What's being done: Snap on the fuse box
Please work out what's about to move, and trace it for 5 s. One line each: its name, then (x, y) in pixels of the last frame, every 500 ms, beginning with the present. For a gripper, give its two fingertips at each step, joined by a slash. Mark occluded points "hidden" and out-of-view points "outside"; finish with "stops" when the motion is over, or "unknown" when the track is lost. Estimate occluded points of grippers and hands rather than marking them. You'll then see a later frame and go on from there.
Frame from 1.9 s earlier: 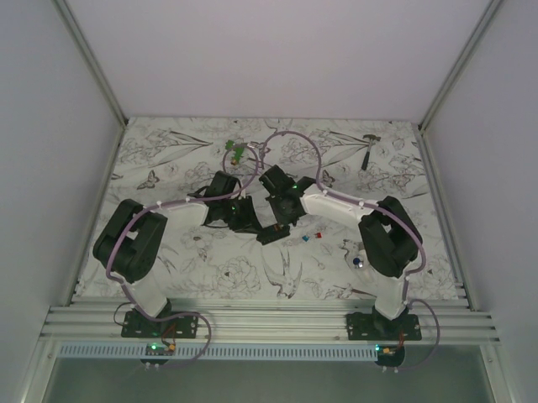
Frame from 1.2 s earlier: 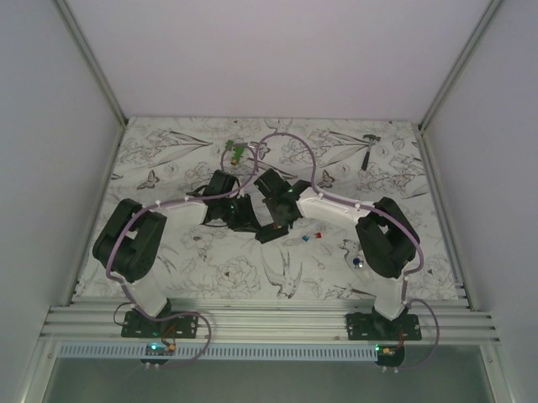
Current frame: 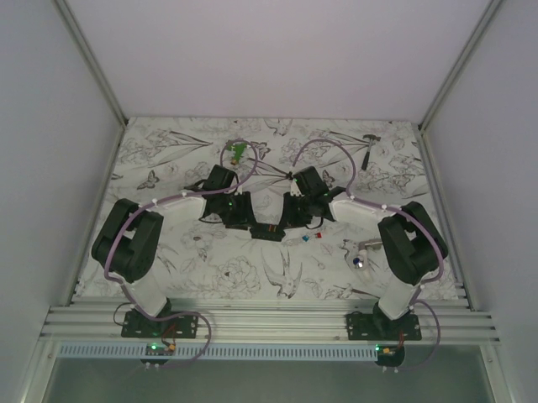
black fuse box: (268, 232) (266, 238) (262, 238) (263, 241) (263, 241) (263, 241) (261, 242) stops
robot's left gripper: (248, 228)/(257, 226) (252, 230)/(260, 229) (255, 231)/(261, 229) (254, 233)/(261, 231) (250, 232)/(262, 229) (258, 227)/(270, 224) (261, 230)/(269, 228) (256, 232)/(263, 230) stops
robot's right gripper: (280, 227)/(281, 227) (279, 228)/(279, 228) (273, 228)/(274, 227) (279, 222)/(288, 222) (275, 231)/(283, 232) (277, 235)/(282, 237) (273, 230)/(276, 232) (266, 223)/(271, 225) (270, 229)/(274, 231) (268, 229)/(271, 231) (268, 228)/(270, 230)

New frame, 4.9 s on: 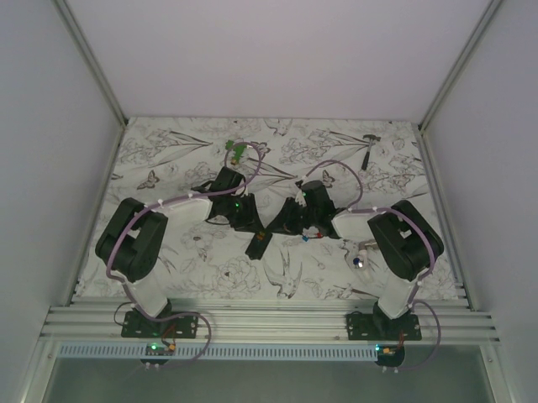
black fuse box: (259, 244) (261, 244) (261, 244) (262, 245) (264, 245) (265, 245) (265, 245) (273, 232) (272, 226) stops
robot's left gripper: (257, 231)/(263, 229) (259, 231)/(264, 229) (259, 231)/(264, 230) (259, 231)/(263, 230) (262, 231)/(266, 230) (253, 234)/(272, 236) (254, 243)/(270, 249) (268, 231)/(277, 237) (264, 217)/(276, 231) (249, 212)/(268, 229) (221, 215)/(247, 218)
robot's right gripper: (267, 229)/(270, 230) (268, 228)/(270, 228) (268, 229)/(269, 229) (268, 230)/(269, 230) (270, 228)/(272, 228) (279, 210)/(293, 209) (298, 218)/(316, 218) (304, 218)/(323, 217) (307, 225)/(326, 223) (296, 234)/(312, 230) (301, 236)/(314, 233)

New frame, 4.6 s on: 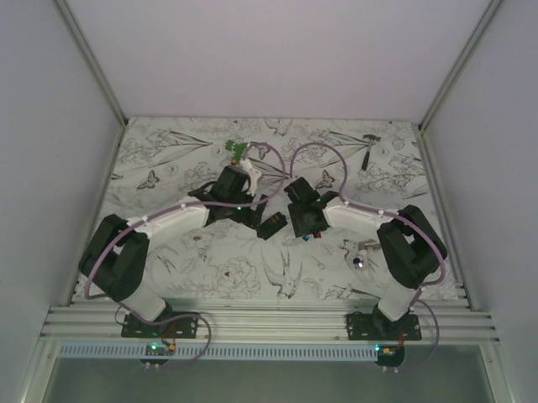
small blue fuse: (306, 238) (308, 239) (310, 239) (311, 239) hidden hidden hidden hidden hidden hidden (263, 204)
robot's left gripper: (237, 210)/(260, 221) (219, 214)/(245, 215) (220, 215)/(246, 215) (221, 215)/(247, 216) (222, 217)/(248, 217) (222, 217)/(248, 217) (225, 218)/(250, 217) (246, 217)/(263, 212) (265, 215)/(270, 213) (269, 214)/(270, 213) (265, 206)/(265, 206)
robot's right gripper: (300, 234)/(313, 230) (305, 238)/(317, 235) (307, 238)/(318, 235) (304, 237)/(313, 234) (305, 239)/(314, 237) (307, 241)/(315, 239) (309, 242)/(313, 240) (287, 230)/(291, 228) (271, 219)/(275, 217) (268, 218)/(271, 215) (266, 207)/(274, 203)

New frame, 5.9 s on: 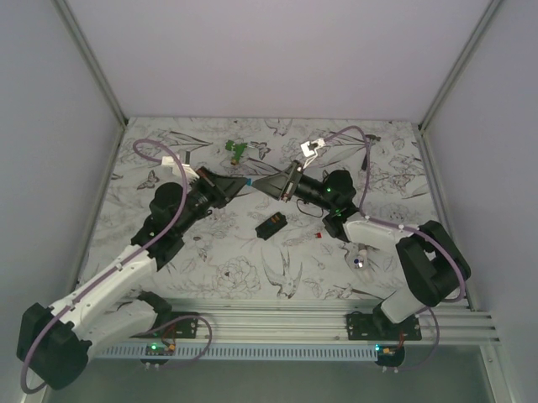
small blue fuse: (249, 182) (251, 181) (253, 181) (260, 191) hidden hidden hidden hidden hidden hidden hidden
robot's left gripper: (245, 178)/(245, 178) (249, 177)/(249, 177) (248, 179)/(249, 179) (228, 195)/(233, 191) (231, 215)/(243, 209) (226, 219)/(242, 209) (217, 221)/(235, 207) stops
robot's right gripper: (253, 183)/(255, 182) (251, 183)/(252, 182) (252, 185)/(252, 185) (260, 192)/(260, 192) (270, 220)/(270, 220) (267, 223)/(267, 223) (266, 226)/(267, 225) (268, 227)/(268, 227) (266, 227)/(266, 226) (268, 227)/(269, 226) (263, 227)/(268, 222)

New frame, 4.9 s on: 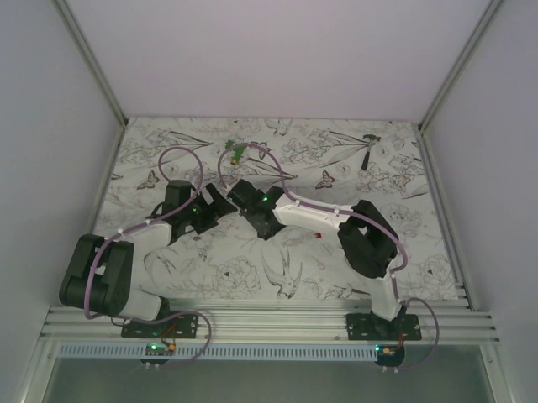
robot's left gripper: (217, 222)/(235, 208) (225, 225)/(242, 212) (238, 230)/(253, 220) (247, 233)/(258, 227) (250, 233)/(259, 228) (251, 233)/(258, 228) (250, 233)/(258, 228) (254, 230)/(261, 225) (256, 230)/(264, 225) (259, 232)/(266, 227) (261, 232)/(267, 228)
robot's right gripper: (265, 229)/(269, 225) (266, 218)/(272, 213) (263, 220)/(267, 217) (261, 225)/(266, 222) (264, 226)/(265, 225) (266, 224)/(266, 224) (269, 225)/(269, 225) stops

